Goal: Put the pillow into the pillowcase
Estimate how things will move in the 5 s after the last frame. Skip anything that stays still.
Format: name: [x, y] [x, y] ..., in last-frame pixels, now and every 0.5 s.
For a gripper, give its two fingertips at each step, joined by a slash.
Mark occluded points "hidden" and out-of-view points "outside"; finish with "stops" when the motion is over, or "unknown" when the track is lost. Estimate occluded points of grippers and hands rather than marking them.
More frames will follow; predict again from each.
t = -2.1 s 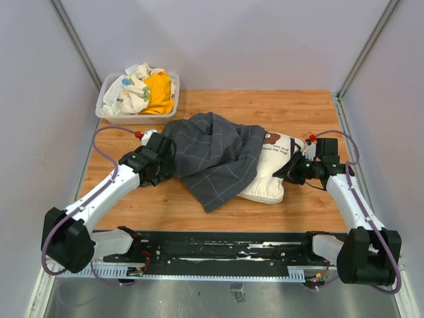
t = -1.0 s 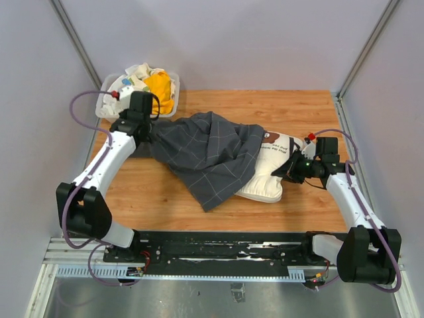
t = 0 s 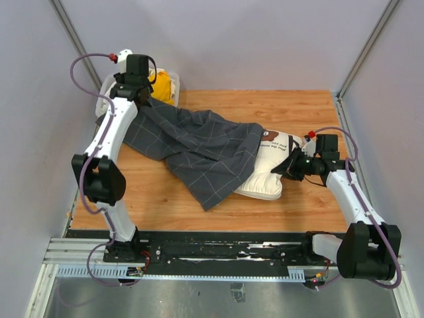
dark grey checked pillowcase: [192, 147] [190, 146] [190, 146] [190, 146] [188, 138] [193, 152] [193, 158] [193, 173] [192, 175] [203, 145] [209, 131]
cream pillow with bear print: [251, 161] [251, 161] [251, 163] [250, 163] [251, 161] [252, 157] [249, 167] [247, 172] [246, 161] [246, 138] [243, 131]
robot's left gripper: [131, 93]/[142, 88] [189, 160]/[204, 162] [215, 188]/[229, 194] [211, 189]/[225, 195] [239, 169]/[239, 169] [254, 173]/[254, 173] [234, 205]/[234, 205] [261, 201]/[261, 201] [268, 171]/[268, 171] [236, 103]/[236, 103] [249, 124]/[249, 124]
robot's right gripper: [273, 171]/[274, 172] [273, 170]/[273, 171] [272, 173]/[273, 174] [272, 174]/[273, 175] [272, 171]/[273, 172] [271, 158]/[272, 159] [273, 173]/[274, 174] [271, 179]/[271, 180] [267, 168]/[268, 169] [274, 127]/[275, 128] [252, 132]/[253, 133]

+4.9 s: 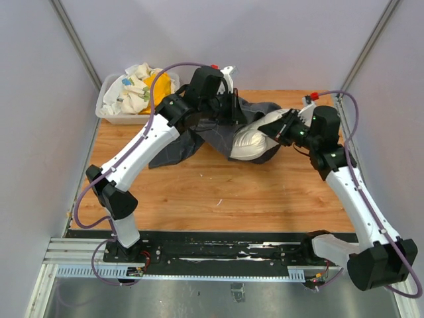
dark grey checked pillowcase: [211, 130] [204, 134] [200, 138] [195, 142] [192, 142] [190, 148] [191, 155] stops
cream pillow with bear print: [244, 131] [238, 131] [236, 133] [233, 143] [234, 150] [236, 157] [236, 163] stops
robot's left gripper: [248, 122]/[248, 122] [253, 115]/[253, 115] [253, 134]/[253, 134] [256, 137]/[256, 137] [252, 126]/[252, 126] [253, 133]/[253, 133] [226, 168]/[233, 168] [226, 157]/[238, 158] [235, 158]/[245, 160] [248, 156]/[248, 156] [256, 165]/[256, 165]
robot's right gripper: [259, 128]/[260, 129] [244, 136]/[245, 137] [256, 121]/[257, 122] [250, 147]/[251, 147] [257, 154]/[267, 159] [262, 165]/[263, 166] [258, 172]/[259, 172] [255, 177]/[255, 177] [255, 177]/[255, 177] [253, 172]/[253, 172] [252, 170]/[253, 171]

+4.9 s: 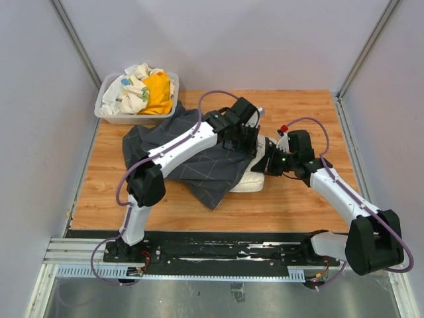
dark grey checked pillowcase: [191, 154] [189, 157] [189, 158] [189, 158] [189, 157] [188, 155] [205, 145] [220, 136] [222, 127] [225, 113] [211, 113]
cream pillow with bear print: [235, 160] [237, 168] [238, 170] [238, 169] [238, 168] [236, 164] [243, 141] [249, 123] [245, 122] [243, 120] [243, 124]
robot's left gripper: [256, 157]/[256, 157] [255, 167]/[255, 167] [254, 168]/[254, 168] [257, 166]/[257, 166] [256, 165]/[256, 165] [256, 162]/[256, 162] [268, 137]/[268, 137] [277, 95]/[277, 95] [271, 85]/[271, 85] [252, 67]/[252, 67] [236, 53]/[236, 53]
robot's right gripper: [252, 169]/[252, 169] [257, 170]/[263, 172] [273, 190]/[277, 192] [266, 191]/[272, 195] [263, 174]/[269, 180] [254, 169]/[257, 174] [260, 139]/[260, 139] [265, 106]/[265, 106] [244, 120]/[244, 120] [247, 120]/[256, 122] [264, 136]/[276, 136]

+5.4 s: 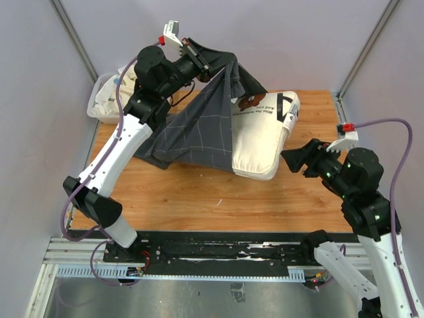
dark grey checked pillowcase: [202, 126] [202, 123] [199, 124] [194, 120] [188, 112] [187, 111] [211, 120] [244, 120] [230, 88] [226, 92] [212, 103]
cream pillow with bear print: [242, 131] [247, 120] [242, 121] [234, 119] [224, 116] [224, 113] [234, 101] [240, 80] [230, 71] [226, 67] [210, 79]
robot's left gripper: [233, 53]/[233, 53] [226, 49]/[226, 49] [226, 51]/[226, 51] [225, 51]/[225, 51] [223, 45]/[223, 45] [224, 45]/[224, 45] [213, 39]/[213, 39] [182, 31]/[182, 31] [156, 34]/[156, 34] [153, 18]/[153, 18] [184, 24]/[184, 24]
robot's right gripper: [283, 150]/[297, 152] [278, 158]/[291, 163] [273, 137]/[280, 143] [248, 131]/[255, 135] [227, 139]/[235, 142] [219, 129]/[222, 131] [239, 108]/[239, 108] [270, 66]/[271, 66] [286, 48]/[286, 48] [268, 36]/[268, 36] [265, 29]/[265, 29]

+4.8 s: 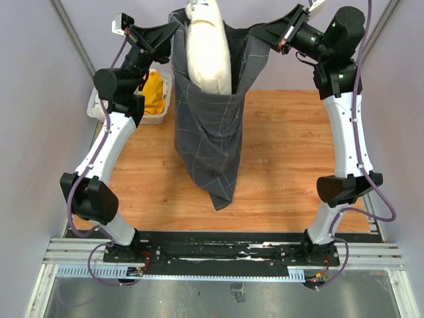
dark grey checked pillowcase: [212, 106] [213, 98] [210, 88] [211, 99] [225, 117] [241, 141] [243, 149] [240, 150] [238, 150] stops
cream pillow with bear print: [209, 74] [212, 87] [213, 97] hidden hidden hidden hidden hidden hidden [261, 141] hidden
robot's left gripper: [177, 22]/[177, 22] [182, 19]/[182, 19] outside outside [183, 6]/[183, 6] [252, 55]/[252, 55] [277, 90]/[275, 86] [269, 79]/[269, 63] [258, 93]/[268, 79] [220, 121]/[239, 114] [185, 154]/[205, 146]
robot's right gripper: [253, 29]/[253, 29] [278, 26]/[278, 26] [278, 21]/[278, 22] [278, 39]/[278, 39] [287, 56]/[287, 57] [313, 95]/[313, 95] [314, 111]/[323, 120] [315, 110]/[324, 120] [314, 111]/[323, 120] [298, 115]/[308, 122] [263, 120]/[278, 121]

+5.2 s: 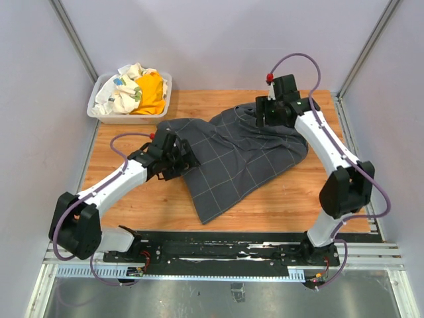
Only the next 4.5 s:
dark grey checked pillowcase: [235, 152] [235, 152] [231, 152] [208, 171] [210, 176] [211, 178] [211, 178] [211, 177] [213, 174] [216, 171]
robot's left gripper: [181, 174]/[199, 163] [189, 175]/[201, 161] [191, 163]/[191, 163] [157, 167]/[158, 167] [140, 156]/[152, 145] [162, 171]/[173, 161] stops
robot's right gripper: [258, 123]/[274, 122] [260, 134]/[276, 131] [261, 142]/[263, 142] [237, 168]/[237, 168] [240, 164]/[250, 164] [223, 146]/[236, 143] [209, 154]/[222, 150] [214, 150]/[221, 149] [247, 139]/[248, 139] [286, 112]/[286, 112]

